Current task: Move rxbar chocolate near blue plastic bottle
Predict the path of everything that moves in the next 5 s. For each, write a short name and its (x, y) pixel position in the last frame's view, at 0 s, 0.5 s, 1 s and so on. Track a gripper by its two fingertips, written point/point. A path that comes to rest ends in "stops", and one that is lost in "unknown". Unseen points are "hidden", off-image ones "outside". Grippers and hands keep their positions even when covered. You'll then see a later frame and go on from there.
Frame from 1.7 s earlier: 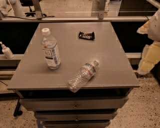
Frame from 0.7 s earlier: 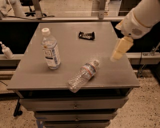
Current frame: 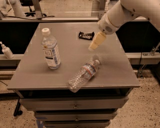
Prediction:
robot gripper: (90, 49)/(98, 23) (86, 45)/(94, 24) (82, 40)/(90, 25) (83, 38)/(88, 31) (87, 35)/(87, 33) (90, 34)/(89, 32) (91, 35)/(90, 33) (91, 38)/(93, 31) (89, 41)/(96, 28) (88, 42)/(96, 28) (89, 41)/(92, 33)

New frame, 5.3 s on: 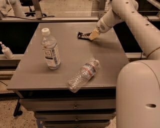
black rxbar chocolate bar: (85, 36) (85, 36) (84, 39) (81, 48) (76, 60) (72, 65) (67, 69) (64, 69) (62, 69) stops
robot gripper: (90, 40)/(90, 37) (91, 37)/(90, 35) (91, 37)/(89, 34) (89, 45)/(87, 43) (85, 56)/(83, 54) (81, 61)/(79, 58) (76, 64)/(74, 61) (73, 63)/(71, 60) (72, 63)/(70, 60) (70, 63)/(69, 60) (69, 65)/(69, 56)

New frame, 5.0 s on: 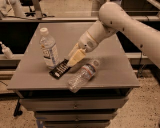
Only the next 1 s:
robot gripper: (69, 65)/(69, 56) (75, 63)/(75, 46) (82, 51)/(83, 33)

